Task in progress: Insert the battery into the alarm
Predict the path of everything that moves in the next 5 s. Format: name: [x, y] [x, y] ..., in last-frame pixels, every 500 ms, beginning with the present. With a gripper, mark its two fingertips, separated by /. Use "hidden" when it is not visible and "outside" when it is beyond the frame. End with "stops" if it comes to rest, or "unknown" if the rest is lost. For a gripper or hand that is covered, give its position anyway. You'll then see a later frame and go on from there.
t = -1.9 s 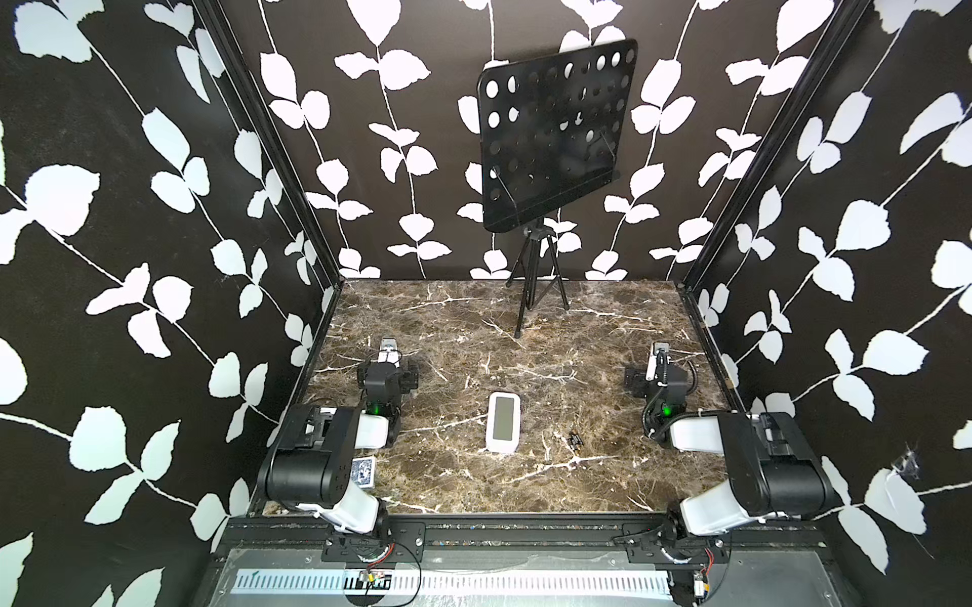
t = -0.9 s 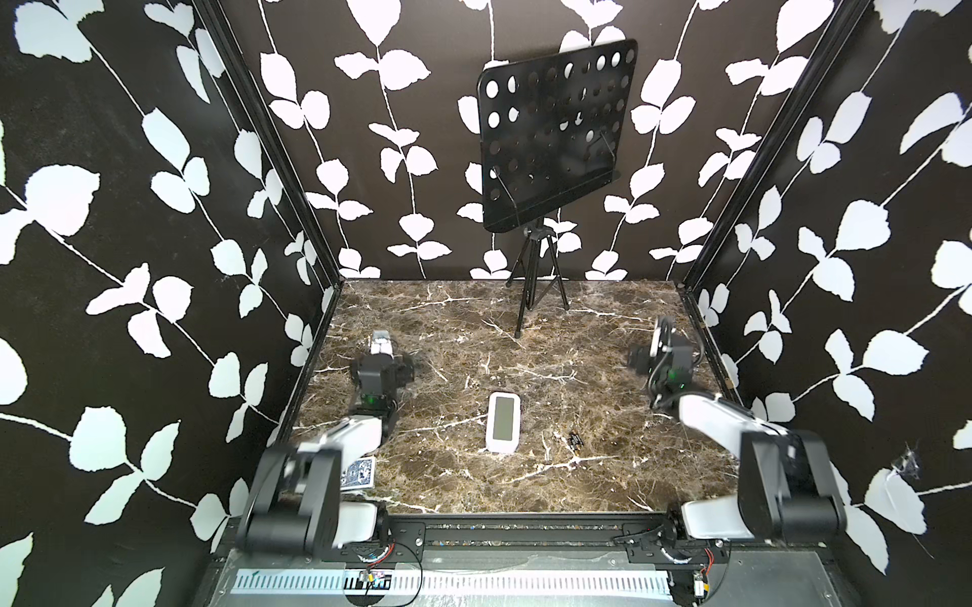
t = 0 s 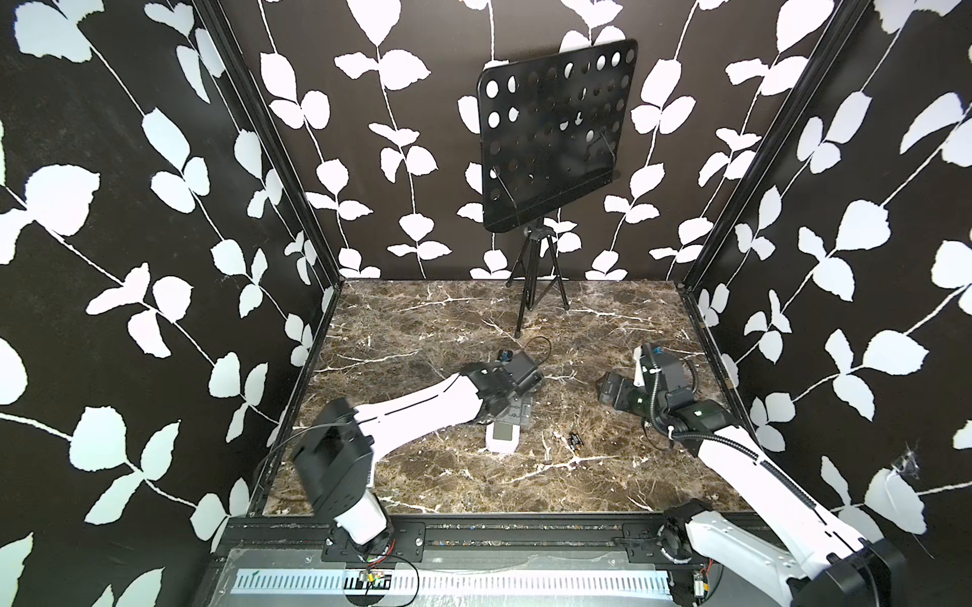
white digital alarm clock: [503, 422] [503, 422] [505, 416] [524, 392] [536, 372] [540, 366] [543, 360] [545, 353] [544, 356] [543, 363] [540, 370]
white battery cover: hidden hidden hidden [545, 372] [548, 366] [552, 360] [556, 354] [559, 347] hidden hidden hidden
left gripper: [488, 420]/[527, 422] [485, 425]/[526, 428] [487, 421]/[525, 424] [518, 403]/[540, 392] [539, 386]/[551, 367] [539, 377]/[552, 359] [540, 369]/[555, 350] [539, 362]/[556, 343] [534, 365]/[547, 343] [530, 374]/[543, 349] [529, 381]/[545, 356]
right gripper: [597, 396]/[601, 381] [593, 403]/[597, 386] [583, 406]/[584, 389] [560, 412]/[555, 394] [548, 408]/[542, 387] [547, 398]/[542, 377] [546, 391]/[543, 371] [548, 386]/[545, 367] [551, 385]/[553, 367] stops

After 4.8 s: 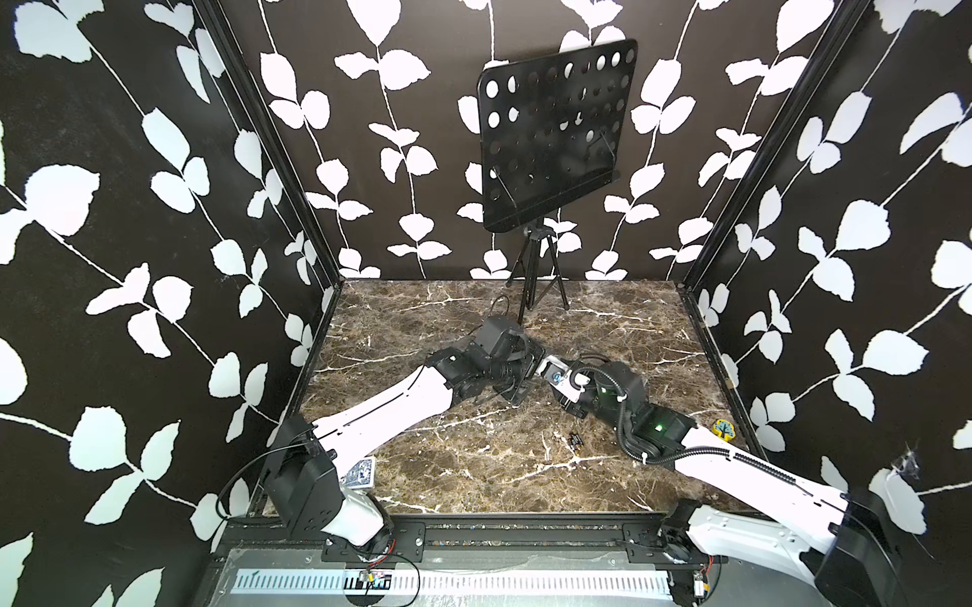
white digital alarm clock: [541, 369] [538, 371] [535, 370] [541, 364] [545, 358] [544, 354] [544, 354] [545, 350] stops
white battery cover: hidden hidden [545, 366] [554, 360] [560, 353] [559, 349] [559, 349] [560, 345] [563, 340] stops
left gripper: [530, 381]/[545, 355] [528, 382]/[544, 358] [525, 380]/[541, 362] [532, 372]/[546, 361] [536, 365]/[549, 355] [534, 361]/[547, 351] [533, 361]/[545, 351] [534, 358]/[546, 347] stops
right gripper: [548, 387]/[557, 372] [546, 389]/[555, 374] [558, 385]/[558, 369] [562, 366]/[556, 353] [560, 356]/[553, 346] [561, 356]/[555, 347] [562, 355]/[556, 346] [562, 349]/[556, 339] [562, 343]/[556, 333] stops

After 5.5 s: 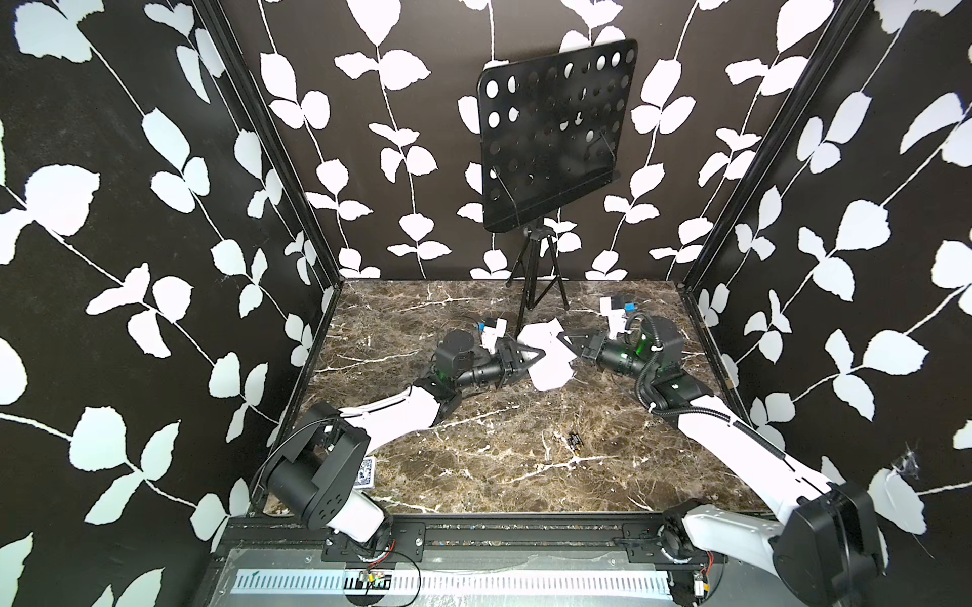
white digital alarm clock: [544, 357] [529, 397] [522, 414] [516, 423] [506, 431] stops
white battery cover: [563, 340] [576, 383] [589, 405] [596, 415] [595, 417] hidden hidden hidden hidden [595, 417] [595, 417]
small dark battery: [577, 439] [577, 439] [577, 439] [577, 439] [577, 439] [577, 439] [577, 439] [577, 439] [575, 434] [568, 400] [551, 358]
left gripper: [533, 364]/[545, 354] [522, 403]/[534, 394] [516, 420]/[528, 411] [510, 429]/[522, 420] [501, 434]/[513, 426] [495, 434]/[507, 425] [492, 434]/[504, 425] [490, 436]/[502, 427] [493, 432]/[505, 423] [517, 409]/[526, 399] [537, 392]/[544, 379]
right gripper: [565, 343]/[559, 334] [576, 387]/[573, 381] [588, 411]/[586, 404] [594, 425]/[596, 419] [592, 434]/[600, 432] [577, 444]/[587, 442] [572, 446]/[583, 443] [571, 444]/[581, 442] [570, 439]/[577, 437] [566, 404]/[570, 401] [550, 359]/[551, 353]

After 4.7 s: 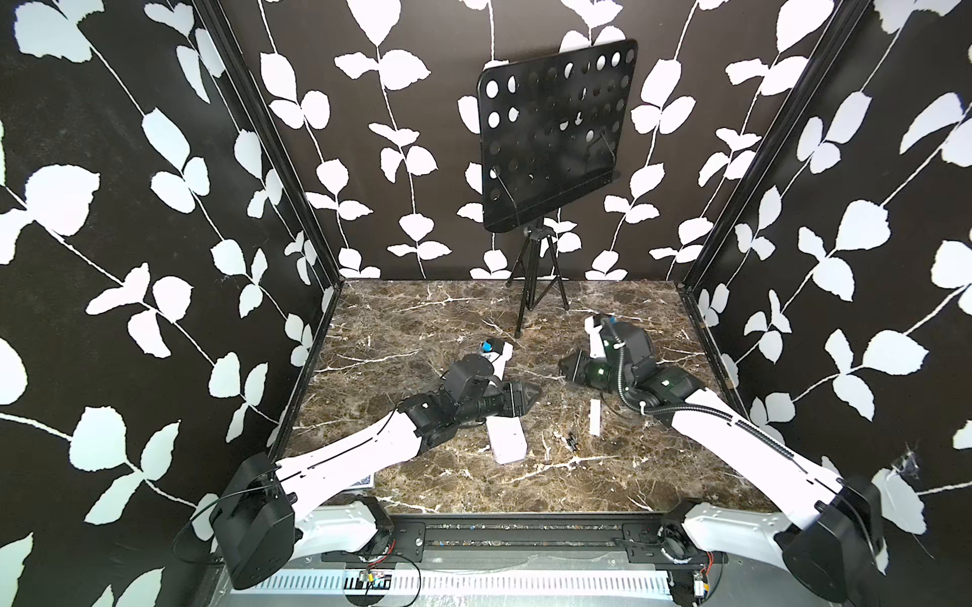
small dark battery: [562, 369] [544, 351] [539, 355] [538, 358] [533, 365] [532, 369] [534, 370] [535, 370] [533, 373] [542, 383] [534, 424]
left gripper: [535, 399]/[542, 390] [539, 387]/[545, 372] [539, 376]/[545, 363] [538, 372]/[543, 363] [530, 371]/[532, 364] [526, 371]/[527, 364] [527, 369]/[530, 363] [527, 369]/[530, 363] [526, 373]/[530, 360] [507, 373]/[517, 356] [497, 421]/[499, 400]
right gripper: [560, 370]/[562, 364] [544, 352]/[544, 346] [539, 357]/[539, 351] [537, 358]/[537, 351] [551, 352]/[551, 343] [554, 359]/[555, 351] [543, 379]/[546, 371] [536, 382]/[539, 373] [534, 380]/[535, 373] [540, 387]/[542, 381] [531, 430]/[536, 427]

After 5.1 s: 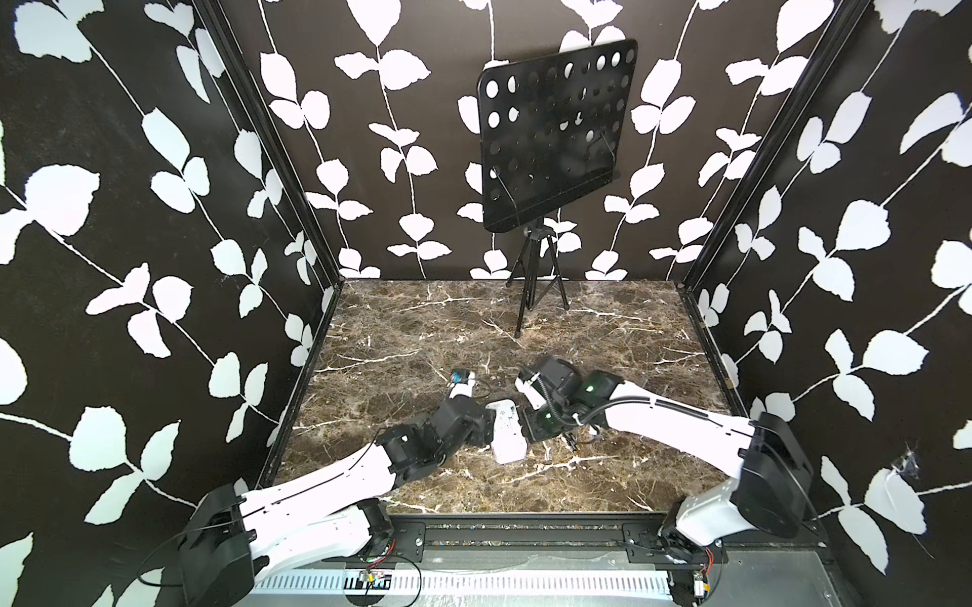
small dark battery: [532, 434] [518, 430] [513, 425] [511, 424] [512, 425] [512, 426] [512, 421] stops
left gripper: [495, 432]/[495, 411] [487, 453]/[482, 439] [489, 453]/[485, 440] [491, 452]/[487, 438] [494, 451]/[489, 437] [495, 450]/[491, 436] [496, 445]/[492, 432] [500, 442]/[497, 430] stops
right gripper: [528, 440]/[535, 439] [515, 436]/[521, 434] [510, 431]/[516, 429] [508, 430]/[514, 428] [509, 431]/[515, 430] [509, 432]/[515, 430] [510, 426]/[516, 425] [513, 421]/[519, 420] [512, 426]/[518, 424] [516, 430]/[522, 428] [522, 444]/[528, 443]

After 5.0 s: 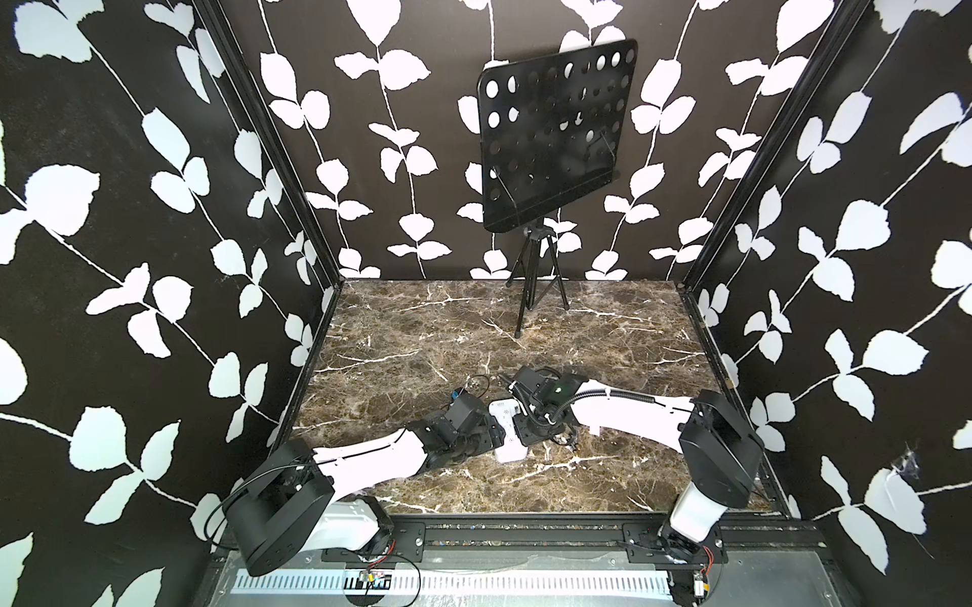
small dark battery: [571, 440] [571, 440] [571, 440] [571, 440] [571, 440] [571, 440] [571, 440] [573, 441] [532, 434] [521, 431] [521, 431]
right gripper: [522, 445]/[528, 443] [517, 440]/[524, 438] [526, 436]/[533, 434] [551, 442]/[560, 440] [568, 451]/[579, 447] [567, 449]/[576, 446] [568, 449]/[574, 448] [571, 449]/[577, 447] [531, 441]/[537, 440] [519, 439]/[525, 437] [519, 439]/[525, 437]

